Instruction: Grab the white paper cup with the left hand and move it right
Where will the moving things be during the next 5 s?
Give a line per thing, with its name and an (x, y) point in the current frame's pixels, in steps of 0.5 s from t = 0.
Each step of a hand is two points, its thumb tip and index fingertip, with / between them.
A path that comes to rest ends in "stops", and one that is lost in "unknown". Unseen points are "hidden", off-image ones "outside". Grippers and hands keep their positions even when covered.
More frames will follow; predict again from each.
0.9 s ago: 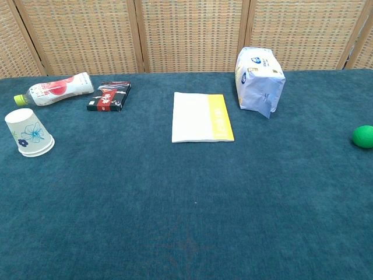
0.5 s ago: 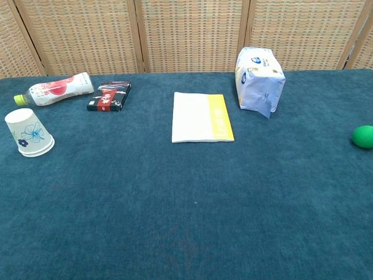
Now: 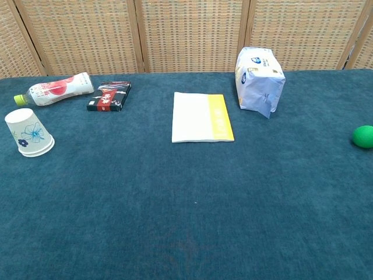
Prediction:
white paper cup with blue flowers: (30, 131) (30, 131) (30, 131) (30, 131) (30, 131) (29, 129) (24, 114) (35, 107) (50, 115) (62, 133) (64, 136)
left black robot hand: outside (9, 123)/(27, 92) (8, 124)/(24, 98) (7, 127)/(21, 104) (11, 128)/(21, 108) (12, 124)/(20, 107) (7, 108)/(15, 90) (15, 100)/(25, 82) (31, 108)/(41, 90) (40, 117)/(50, 88) (33, 106)/(47, 60)

